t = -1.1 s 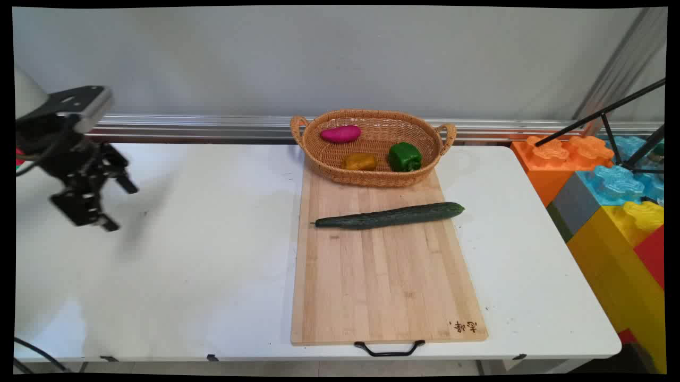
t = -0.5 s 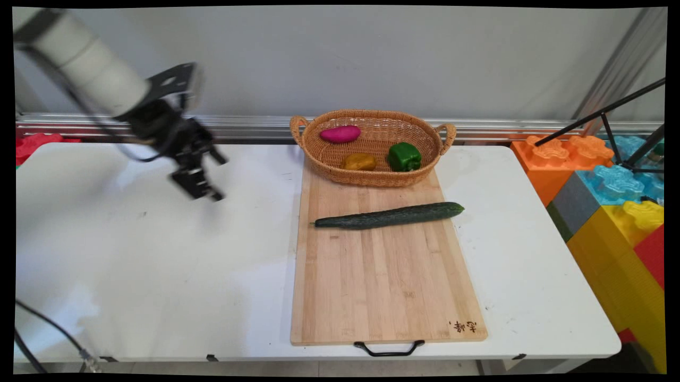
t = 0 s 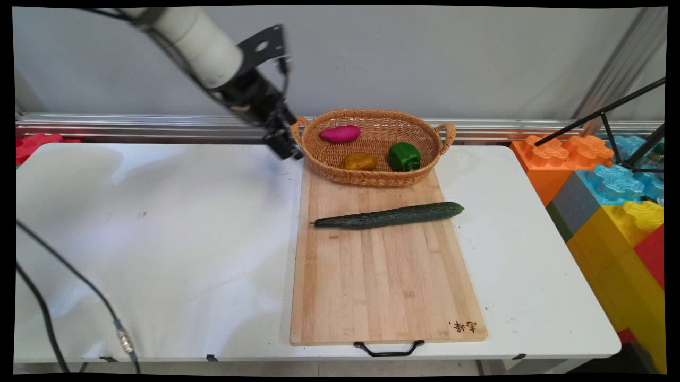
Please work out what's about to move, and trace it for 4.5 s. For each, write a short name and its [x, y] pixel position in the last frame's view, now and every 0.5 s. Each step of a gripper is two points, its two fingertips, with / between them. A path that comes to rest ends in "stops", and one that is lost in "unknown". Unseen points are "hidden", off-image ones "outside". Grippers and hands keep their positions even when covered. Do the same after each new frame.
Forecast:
yellow toy potato: [359, 162] [359, 162] [359, 162] [359, 162] [360, 162] [366, 154] [379, 146] [401, 194] [412, 242] [417, 260]
black robot gripper: [300, 157]/[296, 125] [339, 144]/[330, 117] [360, 154]/[352, 129] [366, 164]/[358, 139] [370, 167]/[362, 148] [378, 159]/[371, 145] [392, 151]/[386, 138] [414, 202]/[409, 186] [423, 251]/[419, 233] [429, 276]/[422, 249]

